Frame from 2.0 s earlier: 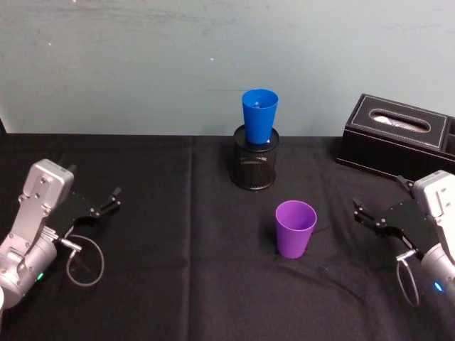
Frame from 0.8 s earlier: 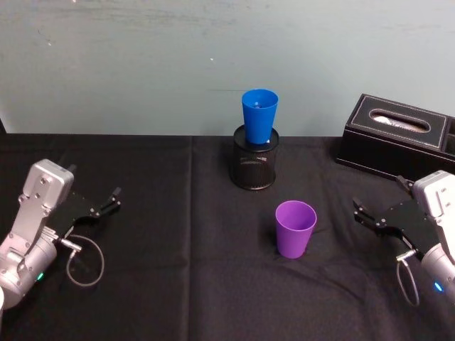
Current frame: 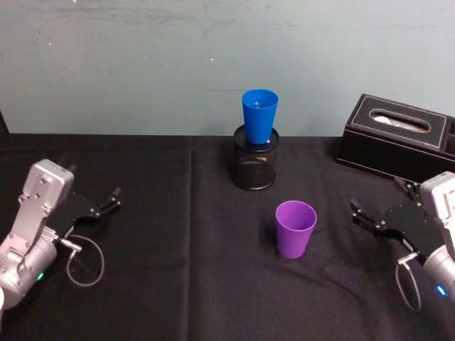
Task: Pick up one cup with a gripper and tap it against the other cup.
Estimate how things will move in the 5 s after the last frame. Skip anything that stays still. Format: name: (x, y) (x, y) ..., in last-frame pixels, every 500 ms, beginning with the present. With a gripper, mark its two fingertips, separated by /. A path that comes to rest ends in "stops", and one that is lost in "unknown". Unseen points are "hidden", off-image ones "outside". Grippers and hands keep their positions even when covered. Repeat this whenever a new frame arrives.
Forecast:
robot's right gripper: (354, 205)/(395, 183) (345, 219)/(384, 199) (330, 236)/(367, 215) (313, 244)/(349, 222) (298, 246)/(333, 222) (290, 244)/(324, 220) (287, 240)/(321, 216) (281, 236)/(314, 213) (276, 236)/(308, 213) (275, 236)/(307, 213) (278, 233)/(303, 215)

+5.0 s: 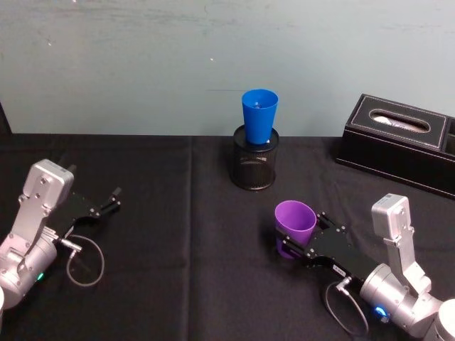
purple plastic cup: (294, 228) (294, 228) (295, 224) (295, 219) (296, 215) (300, 192) (303, 179) (305, 172) (307, 166) (306, 165) (297, 154)
robot's right gripper: (278, 233)/(303, 215) (279, 232)/(302, 215) (279, 232)/(302, 215) (279, 232)/(302, 215) (280, 218)/(304, 202) (284, 196)/(309, 181) (290, 166)/(317, 151) (290, 165)/(317, 151) (290, 167)/(317, 152) (289, 167)/(316, 152) (281, 154)/(306, 141)

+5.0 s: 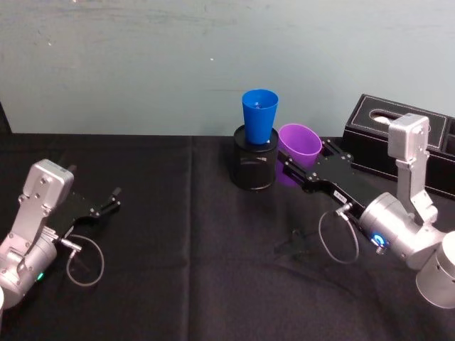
purple plastic cup: (297, 154) (292, 145) (287, 135) (282, 127) (277, 123) (276, 122) (279, 125) (282, 131) (291, 141) (301, 151) (311, 163)
robot's right gripper: (281, 154)/(306, 141) (276, 144)/(301, 131) (271, 135)/(296, 123) (266, 127)/(290, 115) (262, 123)/(286, 110) (260, 120)/(283, 107) (264, 124)/(288, 112) (266, 132)/(290, 119) (275, 142)/(300, 128) (285, 153)/(310, 139) (295, 165)/(320, 151)

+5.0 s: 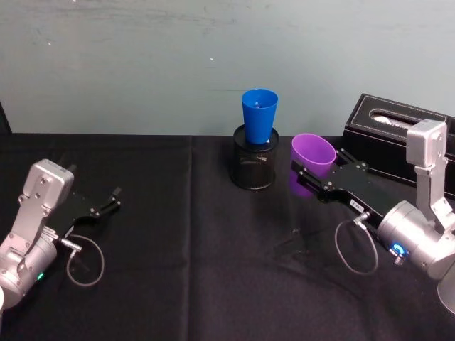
purple plastic cup: (311, 163) (311, 163) (311, 163) (311, 168) (311, 175) (304, 196) (294, 212) (292, 218) (291, 223) stops
robot's right gripper: (295, 165)/(320, 151) (294, 164)/(319, 150) (294, 164)/(319, 150) (294, 164)/(319, 150) (294, 176)/(319, 161) (288, 199)/(312, 184) (279, 215)/(302, 199) (277, 221)/(299, 205) (276, 226)/(298, 210) stops

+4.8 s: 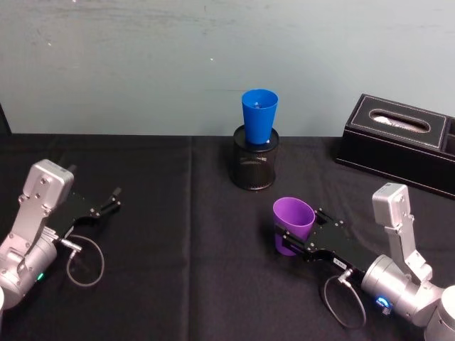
robot's right gripper: (278, 228)/(300, 212) (276, 228)/(298, 210) (276, 228)/(298, 210) (273, 232)/(302, 208) (273, 232)/(303, 207) (273, 232)/(303, 207) (273, 230)/(303, 206) (275, 225)/(306, 199) (278, 217)/(309, 191) (278, 217)/(310, 190) (283, 212)/(315, 188)

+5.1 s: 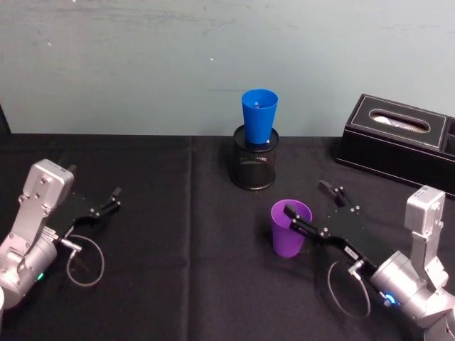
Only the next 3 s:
robot's right gripper: (286, 209)/(319, 186) (311, 195)/(349, 180) (321, 196)/(361, 183) (325, 203)/(365, 193) (325, 207)/(364, 199) stops

